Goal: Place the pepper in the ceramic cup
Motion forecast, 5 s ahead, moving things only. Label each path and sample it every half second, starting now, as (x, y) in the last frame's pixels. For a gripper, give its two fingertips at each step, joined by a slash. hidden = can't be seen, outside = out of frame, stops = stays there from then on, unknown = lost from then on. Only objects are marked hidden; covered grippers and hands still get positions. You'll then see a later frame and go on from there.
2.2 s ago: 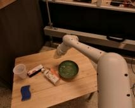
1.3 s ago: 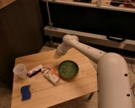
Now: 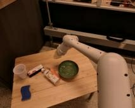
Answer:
robot's right gripper: (54, 60)/(53, 56) (54, 60)/(53, 56) (51, 63)/(52, 60) (51, 63)/(52, 58) (53, 72)/(54, 60) (51, 73)/(52, 60) (51, 72)/(52, 60) (49, 72)/(52, 60) (50, 70)/(53, 62) stops

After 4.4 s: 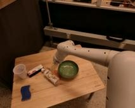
white labeled bottle: (51, 77) (51, 77) (51, 77) (51, 77) (51, 77) (51, 77) (50, 78) (49, 79) stops
robot's right gripper: (50, 71)/(53, 61) (50, 71)/(53, 62) (50, 71)/(53, 62) (50, 70)/(52, 63) (50, 70)/(52, 64) (50, 72)/(51, 66) (50, 75)/(52, 68) (51, 78)/(53, 71) (51, 79)/(53, 73) (51, 78)/(54, 72) (52, 76)/(54, 70)

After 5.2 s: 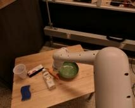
orange pepper: (53, 74) (53, 74) (53, 74) (53, 74) (52, 69) (48, 58) (33, 57) (22, 60) (14, 62) (13, 65) (14, 66)
robot's right gripper: (52, 76)/(54, 70) (51, 76)/(53, 70) (50, 77)/(53, 71) (51, 75)/(52, 73) (51, 70)/(51, 70) (47, 60)/(47, 59) (33, 58)/(33, 57) (18, 62)/(18, 61) (12, 64)/(12, 63) (11, 69)/(10, 63) (13, 74)/(10, 61)

